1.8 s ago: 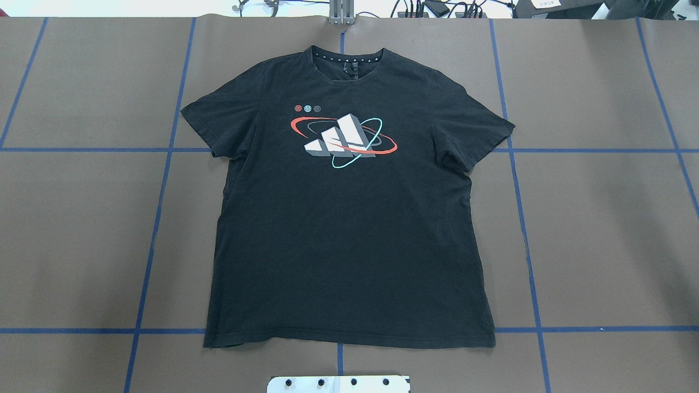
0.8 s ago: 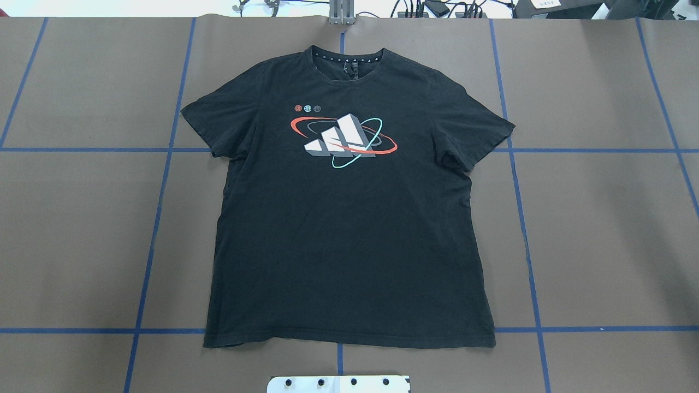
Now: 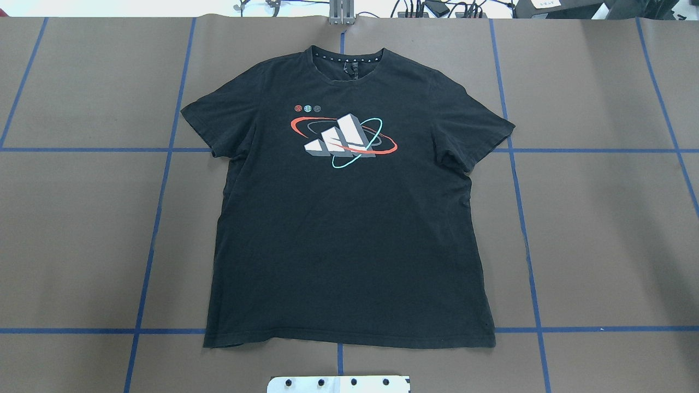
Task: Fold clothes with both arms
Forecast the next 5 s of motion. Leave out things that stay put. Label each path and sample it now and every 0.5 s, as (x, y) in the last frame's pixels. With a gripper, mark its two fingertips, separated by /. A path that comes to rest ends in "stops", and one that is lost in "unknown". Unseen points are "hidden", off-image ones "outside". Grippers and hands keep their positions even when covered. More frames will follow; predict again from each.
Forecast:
robot's right gripper: outside (648, 157)/(689, 153) (558, 119)/(595, 118) (518, 122)/(551, 120) (501, 127)/(532, 125) (501, 134)/(527, 131) (505, 133)/(515, 132) (509, 131)/(510, 131) (490, 114)/(490, 114) (434, 105)/(435, 105) (404, 106)/(404, 106)

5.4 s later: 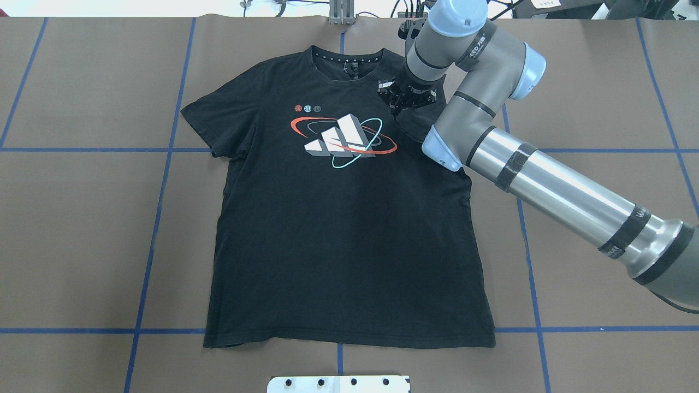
robot's left gripper: outside outside outside (2, 75)/(41, 82) (112, 55)/(146, 62) (159, 90)/(185, 98) (173, 104)/(194, 110) (179, 105)/(197, 109) (179, 106)/(195, 110) stops
robot's right gripper: (394, 113)/(395, 113) (390, 121)/(391, 121) (371, 112)/(401, 116) (384, 117)/(420, 124) (412, 125)/(448, 134) (452, 140)/(488, 150) (462, 145)/(498, 154) stops

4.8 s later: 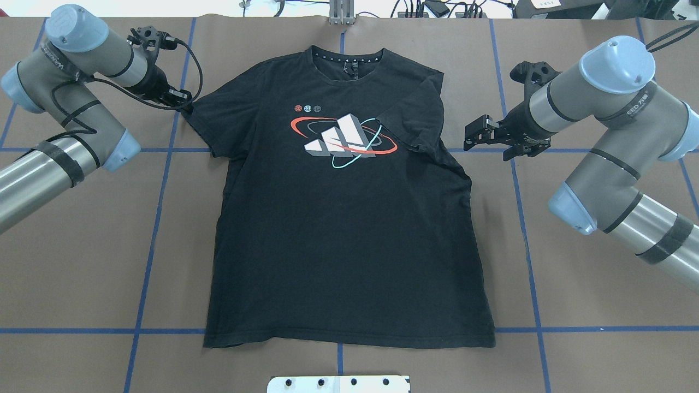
robot's left gripper: (180, 109)/(192, 112) (188, 105)/(188, 105) (220, 85)/(220, 85) (268, 96)/(268, 96) (273, 94)/(273, 94) (275, 90)/(284, 89) (247, 107)/(283, 99) (216, 137)/(253, 125) (208, 143)/(245, 130) stops
robot's right gripper: (466, 148)/(502, 157) (466, 148)/(502, 157) (467, 147)/(503, 156) (469, 147)/(506, 156) (470, 147)/(506, 157) (470, 147)/(506, 157) (481, 152)/(517, 169) (491, 205)/(525, 232) (499, 261)/(529, 296) (486, 308)/(515, 344) (478, 330)/(508, 362)

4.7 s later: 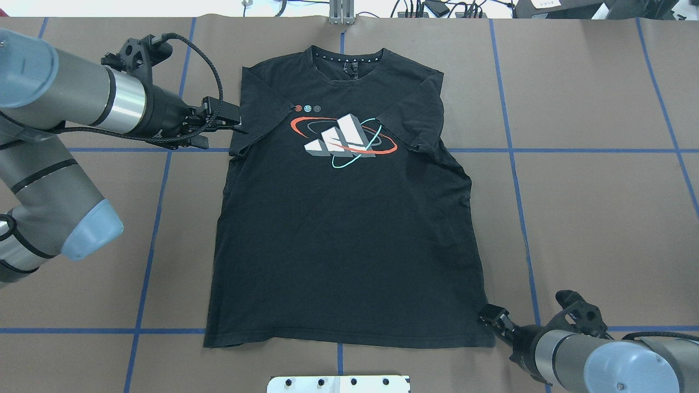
robot's left gripper: (209, 143)/(246, 130) (206, 145)/(243, 132) (205, 144)/(241, 131) (198, 147)/(235, 134) (198, 150)/(234, 137) (183, 204)/(219, 188) (187, 295)/(222, 277) (193, 331)/(226, 315) (196, 342)/(226, 328) (205, 341)/(220, 334) (213, 338)/(213, 337)
robot's right gripper: (482, 319)/(512, 354) (477, 332)/(506, 363) (474, 333)/(501, 362) (479, 332)/(495, 350) (486, 336)/(486, 337) (487, 331)/(488, 332) stops

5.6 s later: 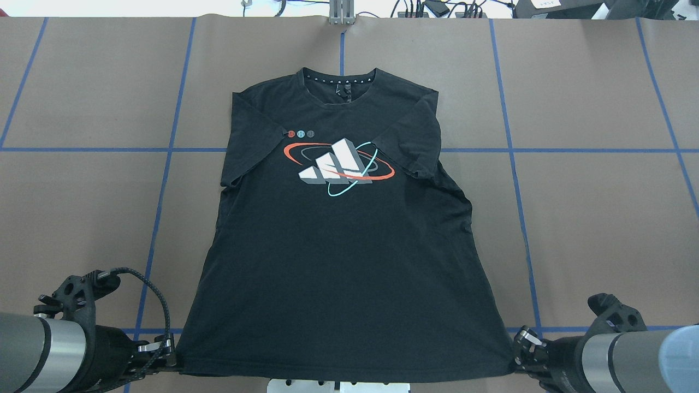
black printed T-shirt: (343, 238) (346, 253) (349, 239) (343, 198) (342, 185) (342, 173) (338, 171) (335, 169) stops
robot's left gripper: (181, 361)/(182, 361) (179, 368)/(180, 367) (199, 289)/(199, 288) (218, 192)/(218, 192) (209, 146)/(209, 146) (204, 129)/(205, 129) (205, 118)/(206, 118) (189, 106)/(209, 89) (186, 104)/(214, 79) stops
robot's right gripper: (513, 363)/(514, 364) outside (524, 334)/(525, 335) (482, 239)/(483, 240) (479, 170)/(480, 171) (478, 127)/(479, 128) (454, 108)/(456, 111) (434, 89)/(454, 110) (450, 127)/(477, 161) (447, 188)/(474, 221) (445, 211)/(472, 241)

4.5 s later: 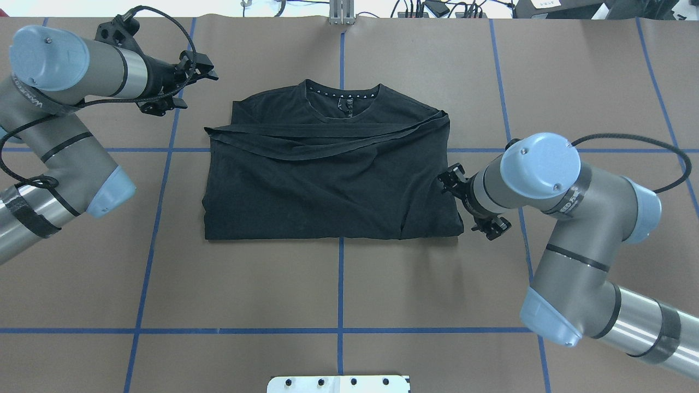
black printed T-shirt: (332, 167) (332, 167) (332, 167) (332, 167) (345, 179) (358, 193) (371, 223) (384, 253) stops
robot's left gripper: (186, 103)/(214, 77) (185, 102)/(214, 77) (184, 102)/(212, 76) (182, 101)/(210, 75) (182, 99)/(210, 73) (183, 99)/(211, 72) (194, 105)/(224, 78) (219, 171)/(251, 145) (215, 232)/(248, 212) (221, 248)/(251, 230) (231, 256)/(258, 241)
robot's right gripper: (447, 191)/(474, 224) (445, 212)/(472, 241) (446, 220)/(465, 240) (453, 230)/(453, 230) (459, 228)/(459, 228) (488, 284)/(488, 284) (479, 391)/(479, 391) (471, 385)/outside (463, 270)/(497, 318) (450, 209)/(479, 254) (455, 197)/(485, 240)

